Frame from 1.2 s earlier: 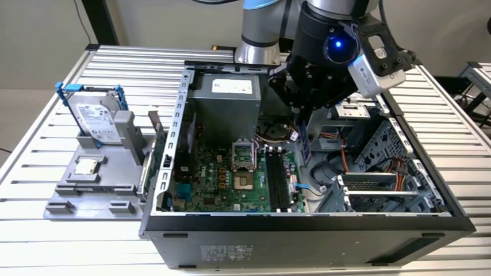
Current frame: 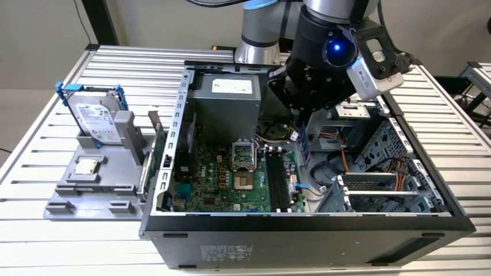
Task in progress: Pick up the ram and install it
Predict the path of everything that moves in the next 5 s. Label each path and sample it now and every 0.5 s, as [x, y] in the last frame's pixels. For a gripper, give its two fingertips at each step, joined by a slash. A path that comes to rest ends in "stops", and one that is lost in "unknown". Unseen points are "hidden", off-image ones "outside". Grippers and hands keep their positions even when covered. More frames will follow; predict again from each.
RAM stick: [302, 133] [303, 135] [304, 137] [305, 140] [308, 143] [310, 147] [312, 149] [312, 150] [313, 151] [310, 154] [306, 157]
gripper: [300, 123]/[300, 123] [301, 125]/[301, 125] [301, 128]/[301, 128] [303, 132]/[303, 132] [306, 135]/[306, 135] [308, 138]/[308, 138] [309, 141]/[309, 141] [309, 143]/[309, 143] [311, 144]/[311, 144] [310, 147]/[310, 147] [304, 150]/[304, 150]

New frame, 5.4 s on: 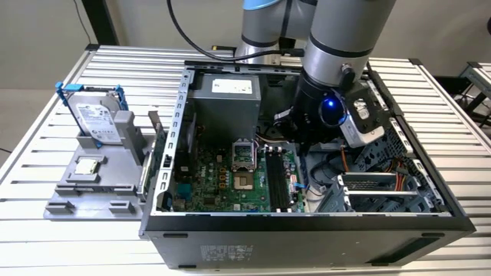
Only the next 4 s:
RAM stick: [302, 159] [300, 162] [296, 165] [292, 168] [289, 171] [288, 173] stops
gripper: [301, 153]/[301, 153] [299, 155]/[299, 155] [297, 158]/[297, 158] [291, 161]/[291, 161] [289, 163]/[289, 163] [288, 164]/[288, 164] stops

